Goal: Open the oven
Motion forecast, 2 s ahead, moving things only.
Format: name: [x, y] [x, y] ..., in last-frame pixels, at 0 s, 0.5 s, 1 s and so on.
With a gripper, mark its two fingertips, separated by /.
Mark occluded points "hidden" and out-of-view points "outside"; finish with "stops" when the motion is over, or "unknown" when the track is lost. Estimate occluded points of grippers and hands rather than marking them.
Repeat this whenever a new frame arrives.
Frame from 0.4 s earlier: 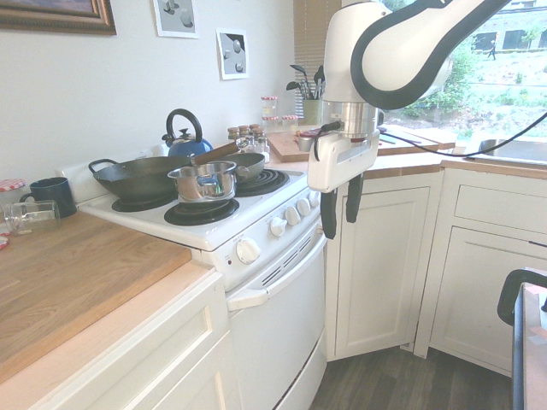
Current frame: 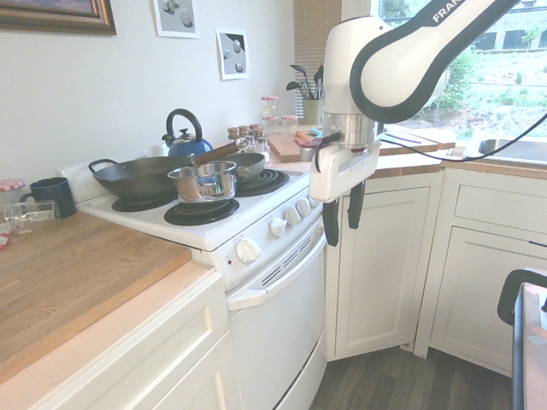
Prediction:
white oven door: [279, 319] [279, 319] [279, 319] [285, 325] [288, 328]
robot gripper: [333, 246]/[354, 228] [318, 284]/[337, 264] [267, 281]/[289, 266] [299, 288]/[317, 270] [318, 292]/[334, 273]

